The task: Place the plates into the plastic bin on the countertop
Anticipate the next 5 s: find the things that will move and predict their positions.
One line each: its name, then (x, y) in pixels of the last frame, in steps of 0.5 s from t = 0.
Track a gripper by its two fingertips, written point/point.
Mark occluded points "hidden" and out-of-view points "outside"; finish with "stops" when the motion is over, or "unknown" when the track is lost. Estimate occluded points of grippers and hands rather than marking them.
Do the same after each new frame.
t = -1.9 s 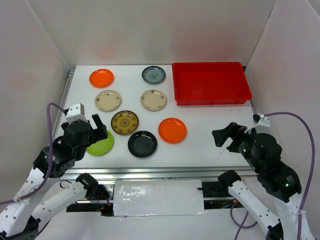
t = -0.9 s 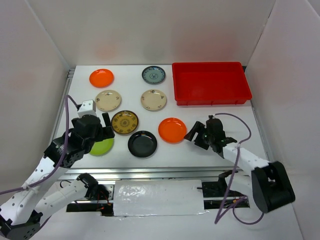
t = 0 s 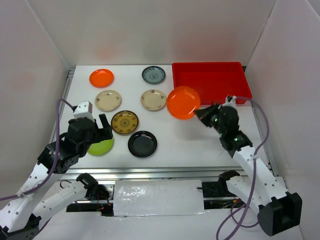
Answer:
orange plate: (183, 103) (194, 80) (193, 81) (191, 84) stops
black plate: (142, 144) (142, 144) (142, 144) (142, 144) (142, 144) (141, 144) (173, 99) (198, 76) (195, 83) (191, 83) (190, 83)
robot's left gripper: (92, 129)/(111, 127) (93, 129)/(112, 126) (96, 129)/(115, 127) (95, 129)/(114, 127) (90, 130)/(109, 127) (90, 130)/(109, 127) (89, 130)/(108, 126) (90, 130)/(109, 127) (91, 130)/(110, 127) (77, 134)/(96, 125) (71, 136)/(89, 126)
robot's right gripper: (195, 111)/(195, 111) (208, 80)/(208, 80) (199, 83)/(202, 85) (187, 66)/(202, 74) (158, 150)/(170, 150) (152, 143)/(154, 144) (175, 112)/(175, 112) (208, 82)/(208, 82) (199, 76)/(209, 85) (155, 89)/(170, 92) (127, 137)/(140, 140)

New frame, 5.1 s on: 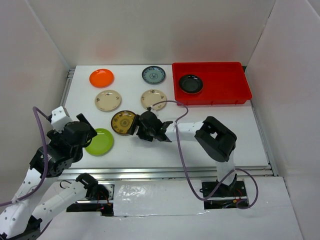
yellow patterned plate: (125, 122) (125, 122) (123, 122) (180, 72) (196, 78) (195, 80) (190, 83) stops
green plate: (99, 142) (99, 142) (99, 142) (99, 142) (99, 142) (99, 142) (99, 142) (99, 142) (99, 142) (100, 141) (119, 124)
robot's left gripper: (71, 136)/(89, 126) (73, 134)/(91, 125) (72, 134)/(90, 125) (73, 134)/(92, 124) (76, 133)/(95, 124) (77, 132)/(96, 124) (78, 132)/(96, 124) (72, 136)/(90, 126) stops
robot's right gripper: (128, 132)/(140, 137) (134, 120)/(141, 124) (135, 124)/(135, 124) (183, 79)/(183, 79) (208, 87)/(208, 87) (205, 85)/(205, 85) (195, 76)/(206, 85) (136, 119)/(150, 120) (105, 144)/(117, 145) (108, 139)/(113, 141) (134, 119)/(134, 119)

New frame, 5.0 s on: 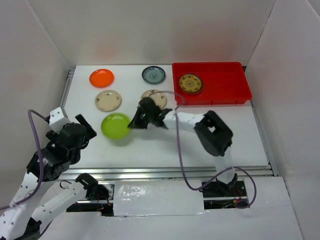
green plate: (116, 126) (172, 95) (194, 82) stops
cream floral plate: (108, 101) (108, 101) (108, 101) (108, 101) (108, 101) (113, 101) (127, 104) (141, 120) (149, 122) (185, 87) (195, 78)
robot's left gripper: (71, 135)/(90, 125) (74, 134)/(92, 125) (80, 132)/(99, 125) (92, 129)/(109, 122) (100, 123)/(110, 112) (99, 109)/(103, 103) (104, 113)/(104, 113) (127, 124)/(127, 124) (128, 127)/(130, 127) (112, 132)/(127, 126) (112, 134)/(128, 128)
robot's right gripper: (130, 126)/(130, 126) (206, 77)/(206, 77) (198, 76)/(207, 87) (193, 77)/(206, 86) (163, 148)/(168, 142) (163, 164)/(163, 156) (159, 144)/(167, 140) (163, 118)/(175, 122) (157, 123)/(157, 123) (204, 82)/(204, 82) (203, 80)/(206, 86)

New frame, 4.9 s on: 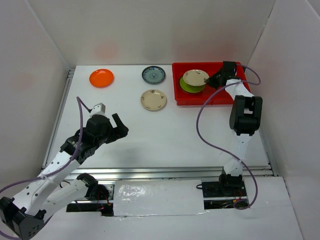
cream floral plate: (196, 77) (192, 81) stops
cream floral plate: (154, 100) (154, 100) (154, 100) (152, 104) (152, 116) (153, 125) (185, 84) (195, 78) (192, 82) stops
robot's left gripper: (112, 134)/(127, 129) (117, 131)/(132, 126) (133, 113)/(144, 106) (144, 102)/(144, 102) (140, 116)/(140, 116) (138, 124)/(138, 124) (117, 121)/(133, 115) (111, 125)/(127, 120) (108, 121)/(122, 113) (102, 110)/(106, 97) (97, 91)/(97, 79)
robot's right gripper: (205, 82)/(205, 82) (199, 72)/(209, 83) (181, 111)/(189, 112) (181, 122)/(187, 121) (172, 119)/(182, 123) (163, 122)/(163, 122) (198, 79)/(198, 79) (206, 81)/(207, 82) (199, 70)/(210, 81) (171, 124)/(177, 125) (166, 135)/(170, 134)

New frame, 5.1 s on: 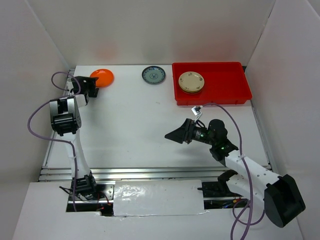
orange plate: (102, 78) (102, 85) (147, 108) (159, 114) (180, 87) (193, 74) (192, 79) stops
blue patterned plate: (154, 74) (154, 74) (154, 74) (154, 74) (154, 74) (154, 74) (154, 74) (154, 74) (154, 74) (154, 74) (145, 85)
robot's left gripper: (98, 90)/(97, 79) (99, 94)/(99, 94) (143, 115)/(143, 115) (147, 119)/(147, 119) (127, 119)/(139, 110) (124, 119)/(137, 112) (122, 116)/(133, 108) (137, 96)/(145, 87) (146, 86)/(151, 75) (146, 83)/(147, 82) (136, 94)/(136, 94)
robot's right gripper: (165, 135)/(170, 135) (170, 130)/(176, 130) (164, 106)/(174, 109) (170, 123)/(172, 123) (188, 100)/(188, 100) (203, 81)/(203, 81) (198, 71)/(205, 83) (184, 104)/(191, 110) (190, 121)/(193, 124) (190, 122)/(194, 126) (188, 119)/(194, 123)

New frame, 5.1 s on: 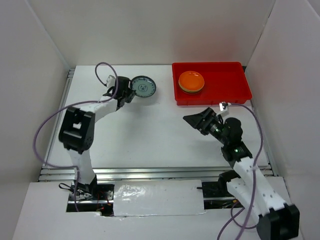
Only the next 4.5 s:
blue patterned plate: (143, 86) (152, 101) (151, 107) (166, 95) (192, 70) (193, 79) stops
robot's left gripper: (135, 93)/(135, 93) (139, 106)/(139, 106) (138, 113)/(138, 113) (118, 124)/(131, 116) (94, 132)/(111, 129) (92, 132)/(109, 129) (91, 132)/(108, 129) (74, 114)/(94, 107) (61, 133)/(81, 125) unknown
robot's right gripper: (184, 117)/(191, 122) (169, 105)/(177, 109) (161, 111)/(163, 112) (181, 92)/(181, 92) (197, 75)/(197, 76) (197, 75)/(204, 86) (201, 69)/(212, 79) (210, 108)/(226, 111) (212, 133)/(229, 134) unknown

